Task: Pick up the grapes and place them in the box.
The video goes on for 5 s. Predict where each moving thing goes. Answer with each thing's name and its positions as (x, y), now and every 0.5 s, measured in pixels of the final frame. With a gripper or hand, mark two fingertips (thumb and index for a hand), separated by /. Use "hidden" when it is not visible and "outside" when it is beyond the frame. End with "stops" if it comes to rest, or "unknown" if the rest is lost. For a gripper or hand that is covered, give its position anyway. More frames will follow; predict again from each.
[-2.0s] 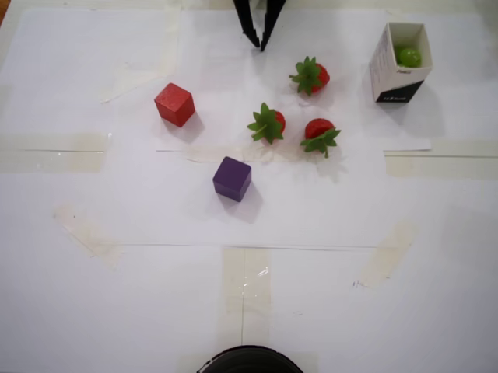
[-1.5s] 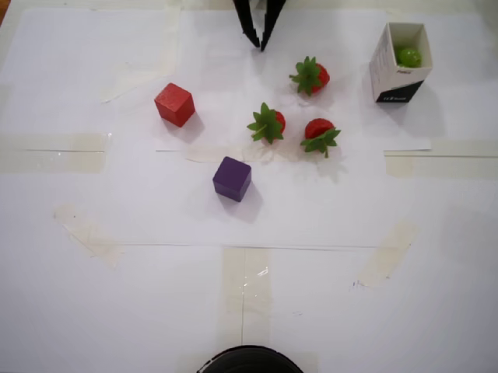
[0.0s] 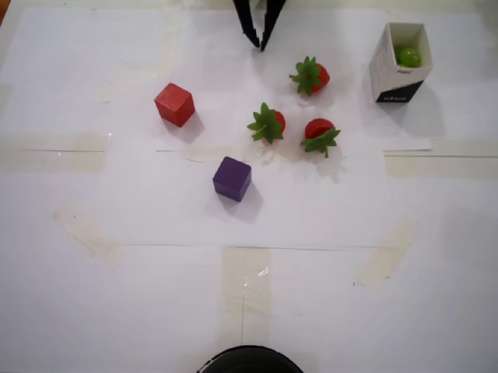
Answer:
white and black cardboard box: (400, 62) (400, 62) (400, 62) hidden hidden hidden hidden hidden (407, 54) (401, 60) (399, 61)
green grape: (409, 58) (409, 58) (409, 58) hidden hidden hidden hidden hidden hidden (198, 61) (231, 119)
pile of green grapes: (403, 57) (403, 57) (403, 57) hidden hidden hidden hidden hidden (415, 48) (406, 53) (404, 54)
hand on the left: outside outside outside outside outside outside outside outside outside (211, 48)/(195, 68) (240, 110)/(231, 125)
hand on the right: outside outside outside outside outside outside outside outside (426, 80)/(394, 29) (456, 35)/(429, 5) outside

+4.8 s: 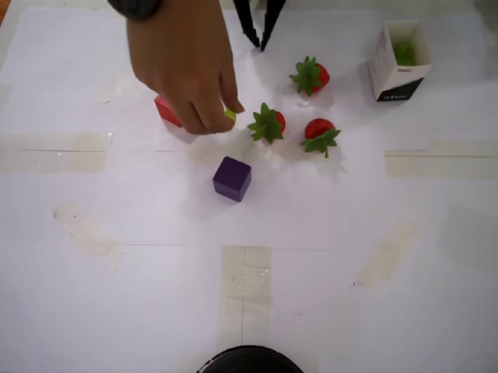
black robot gripper: (258, 47)/(262, 51) (258, 47)/(262, 51) (258, 47)/(262, 51) (256, 27)/(261, 32) (252, 20)/(256, 25) (238, 61)/(243, 65) (227, 96)/(243, 97) (222, 116)/(254, 112) (222, 124)/(252, 121) (228, 123)/(252, 121) outside

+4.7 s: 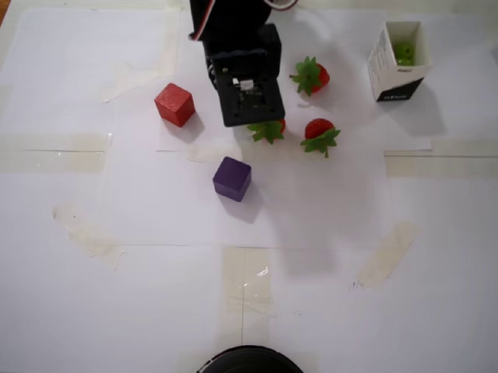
green grape: hidden hidden hidden (428, 12) (437, 19) hidden hidden hidden hidden hidden hidden
black robot gripper: (232, 121)/(252, 120) outside outside (416, 24)/(432, 14) (398, 29)/(413, 20) (334, 21)/(344, 19) (269, 13)/(275, 17) (260, 33)/(265, 37) (261, 41)/(266, 45) stops

